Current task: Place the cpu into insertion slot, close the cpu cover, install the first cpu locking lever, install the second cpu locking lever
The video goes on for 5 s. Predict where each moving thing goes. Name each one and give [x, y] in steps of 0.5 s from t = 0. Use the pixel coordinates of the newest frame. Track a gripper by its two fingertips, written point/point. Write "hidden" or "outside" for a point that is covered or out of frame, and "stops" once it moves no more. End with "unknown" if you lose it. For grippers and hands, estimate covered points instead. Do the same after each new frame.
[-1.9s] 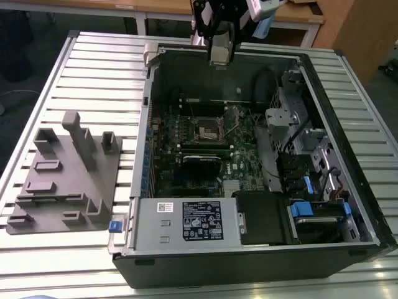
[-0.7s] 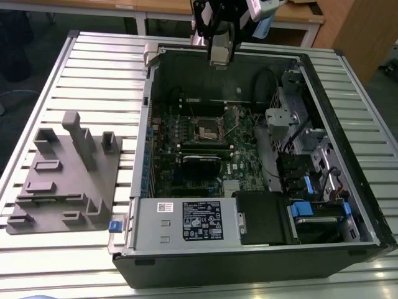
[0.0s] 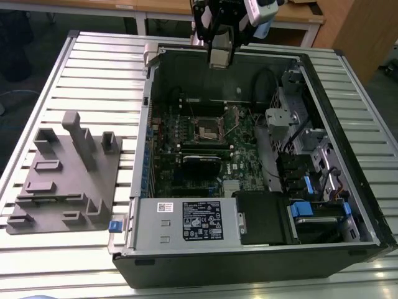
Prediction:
square silver CPU: [219, 59] [219, 59] [219, 61] [218, 63] [218, 63] [218, 63] [218, 63] [218, 64] [218, 65] [217, 67] [217, 70]
gripper: [218, 74]/[199, 73] [218, 74]/[199, 73] [218, 75]/[198, 74] [218, 78]/[198, 77] [218, 78]/[198, 77] [217, 78]/[198, 77] [217, 78]/[198, 77] [217, 78]/[198, 77] [217, 80]/[198, 79] [217, 83]/[198, 82] [217, 83]/[198, 82]

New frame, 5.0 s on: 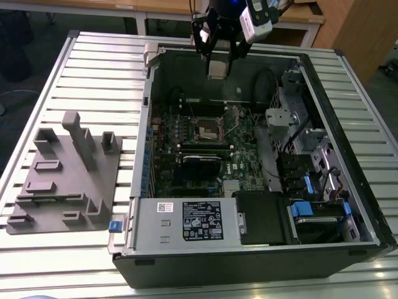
square silver CPU: [217, 70] [217, 71] [216, 71] [216, 72] [216, 74] [215, 75] [215, 76] [215, 77] stops
gripper: [217, 83]/[198, 82] [217, 83]/[197, 83] [215, 84]/[196, 83] [215, 85]/[196, 84] [215, 85]/[196, 84] [215, 85]/[196, 84] [214, 88]/[195, 87] stops

